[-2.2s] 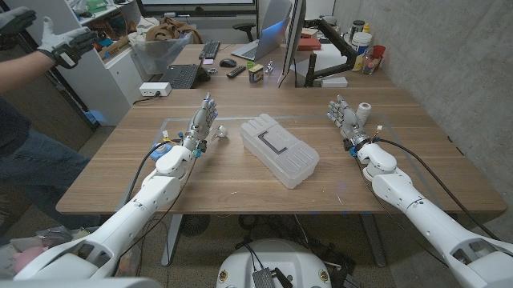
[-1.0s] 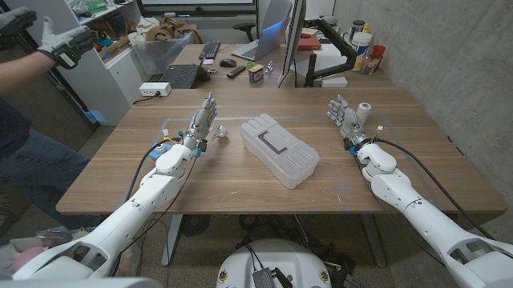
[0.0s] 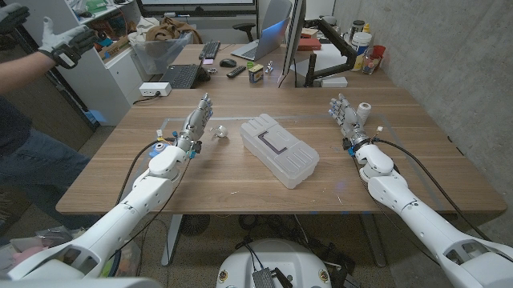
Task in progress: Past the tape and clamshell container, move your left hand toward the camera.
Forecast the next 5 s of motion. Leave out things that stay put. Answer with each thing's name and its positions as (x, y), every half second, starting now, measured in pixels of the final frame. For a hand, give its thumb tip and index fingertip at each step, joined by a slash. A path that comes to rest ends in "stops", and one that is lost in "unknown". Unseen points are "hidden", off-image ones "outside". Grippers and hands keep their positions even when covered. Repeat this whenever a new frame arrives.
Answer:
left robot hand: (204, 99)/(207, 93) (200, 98)/(204, 92) (196, 98)/(199, 92) (192, 98)/(194, 92) (186, 99)/(189, 92) (182, 101)/(184, 94) (178, 102)/(181, 95) (177, 103)/(178, 95) (174, 104)/(177, 98) (172, 105)/(174, 98) (173, 101)/(170, 97)
gloved human hand on the left: (0, 2)/(20, 4) (0, 1)/(17, 2) (0, 0)/(14, 2) (0, 0)/(11, 2) (0, 0)/(8, 2) (0, 0)/(5, 2) outside outside outside outside outside

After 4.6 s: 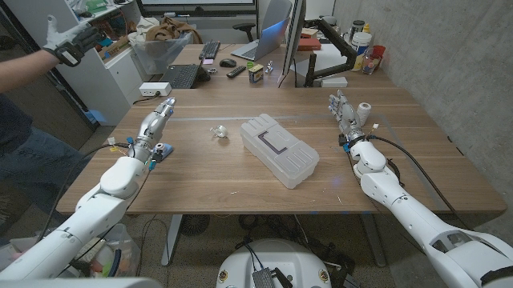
left robot hand: (172, 106)/(173, 98) (173, 100)/(169, 97) (172, 100)/(165, 97) (171, 101)/(161, 96) (171, 101)/(160, 95) (169, 103)/(160, 97) (168, 106)/(158, 98) (166, 109)/(156, 98) (164, 111)/(153, 99) (163, 113)/(150, 98) (164, 115)/(151, 100)

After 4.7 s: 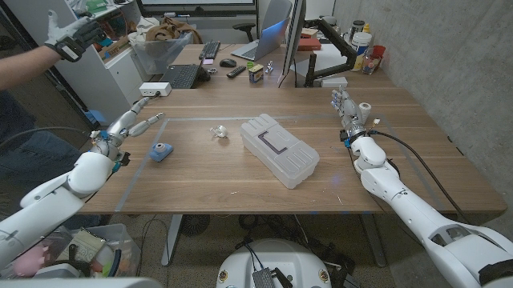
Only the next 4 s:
left robot hand: (163, 114)/(149, 98) (165, 117)/(152, 102) (167, 119)/(155, 106) (167, 122)/(156, 110) (167, 124)/(157, 113) (169, 127)/(161, 115) (172, 132)/(165, 118) (174, 136)/(167, 121) (176, 138)/(170, 123)

